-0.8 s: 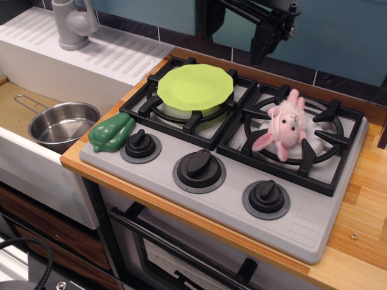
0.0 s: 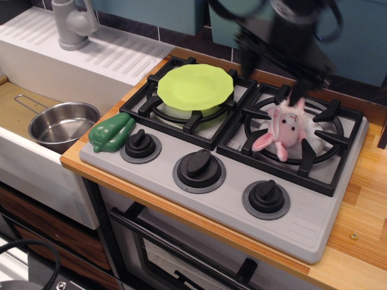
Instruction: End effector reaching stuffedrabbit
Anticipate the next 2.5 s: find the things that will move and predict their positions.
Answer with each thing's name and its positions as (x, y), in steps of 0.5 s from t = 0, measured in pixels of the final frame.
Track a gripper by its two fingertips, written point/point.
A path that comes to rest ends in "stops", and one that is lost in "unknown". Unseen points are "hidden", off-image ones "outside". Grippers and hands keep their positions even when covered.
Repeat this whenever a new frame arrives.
black robot gripper: (245, 77)/(293, 105) (266, 95)/(310, 121) (263, 108)/(307, 131) (264, 123)/(306, 143) (265, 126)/(307, 145) (265, 126)/(307, 145)

